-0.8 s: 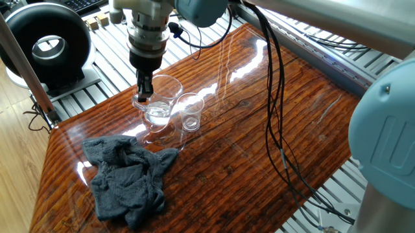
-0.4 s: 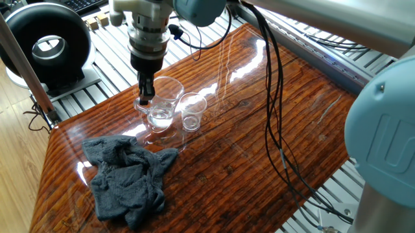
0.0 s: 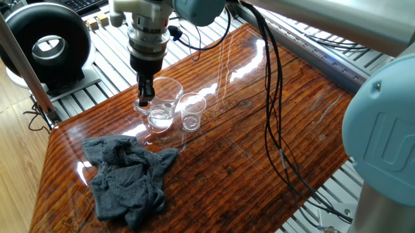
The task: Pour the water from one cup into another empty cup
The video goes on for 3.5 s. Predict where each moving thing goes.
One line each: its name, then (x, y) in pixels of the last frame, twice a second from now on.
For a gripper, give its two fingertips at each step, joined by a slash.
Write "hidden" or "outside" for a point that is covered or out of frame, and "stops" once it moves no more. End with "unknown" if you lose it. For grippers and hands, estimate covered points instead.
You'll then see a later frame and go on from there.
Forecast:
clear glass mug with handle: (161, 104) (152, 105) (151, 105) (149, 107) (143, 108) stops
gripper: (144, 104)/(143, 102) (135, 106)/(134, 101) (134, 106)/(132, 100) (133, 111)/(130, 100) (130, 113)/(127, 101) (123, 109)/(119, 96) (108, 95)/(105, 84) (145, 74)/(145, 74)

